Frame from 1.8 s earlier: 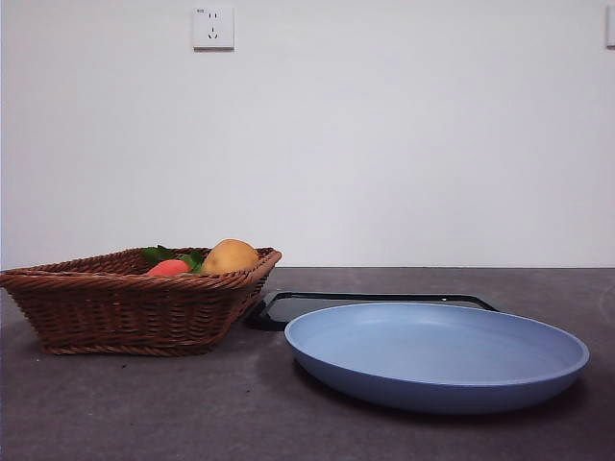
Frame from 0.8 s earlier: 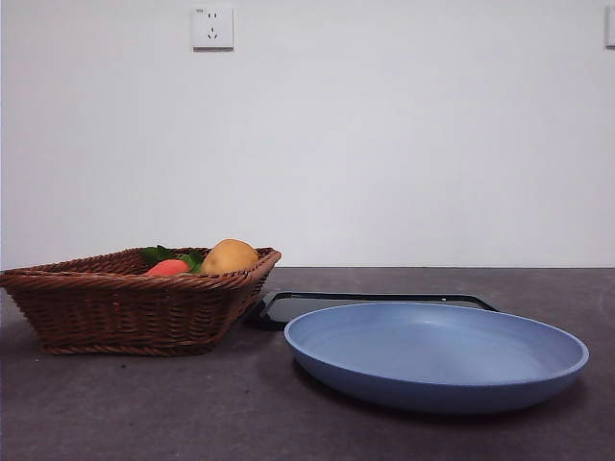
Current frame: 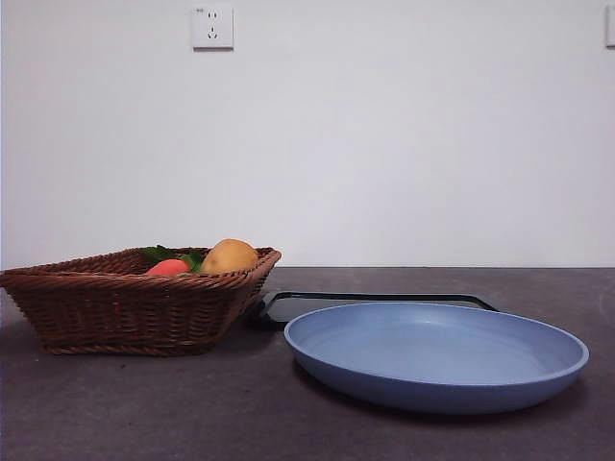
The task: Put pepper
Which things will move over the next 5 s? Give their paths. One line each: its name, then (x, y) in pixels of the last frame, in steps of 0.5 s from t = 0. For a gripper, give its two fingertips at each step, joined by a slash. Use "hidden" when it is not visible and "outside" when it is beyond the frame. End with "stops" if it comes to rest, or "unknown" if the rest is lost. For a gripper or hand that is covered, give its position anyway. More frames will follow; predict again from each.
blue plate: (436, 356) (436, 356) (436, 356) (436, 356) (438, 348) (453, 212) (460, 110) (460, 96) (460, 96) (419, 143) (380, 177)
yellow-brown potato: (230, 263) (230, 263) (230, 263) (230, 263) (230, 263) (230, 263) (230, 263) (230, 263) (239, 251) stops
left gripper: outside outside outside outside outside (47, 89)/(94, 53) (140, 245)/(188, 239) (139, 299)/(191, 298) (146, 309)/(169, 308) outside outside
right gripper: outside outside (506, 259)/(562, 282) (511, 329)/(565, 338) (523, 335)/(535, 335) (538, 185)/(550, 186) (557, 89)/(568, 93) (558, 77)/(569, 81) (558, 77)/(569, 81) (515, 134)/(525, 137) (476, 177)/(485, 180)

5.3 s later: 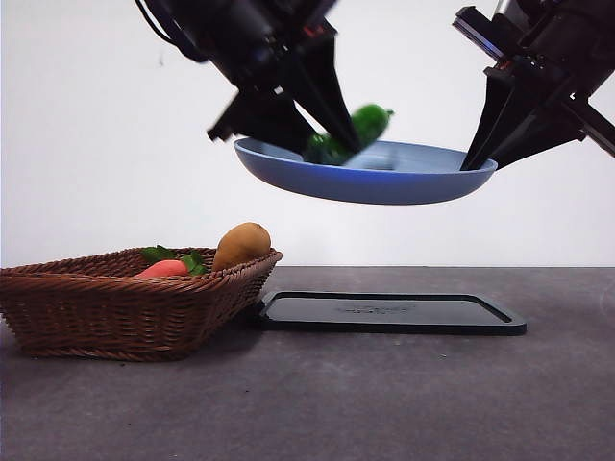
blue plate: (365, 172) (370, 179) (390, 211) (392, 252) (387, 294) stops
green pepper: (349, 137) (377, 159) (405, 194) (405, 240) (397, 287) stops
left gripper: (329, 158)/(358, 150) (342, 150)/(375, 127) outside outside outside outside outside outside outside outside outside
right gripper: (461, 174)/(471, 179) (469, 178)/(479, 184) (489, 206)/(498, 211) (479, 247)/(489, 252) (462, 290)/(472, 296) (458, 290)/(487, 301) (505, 116)/(541, 130) outside outside outside outside

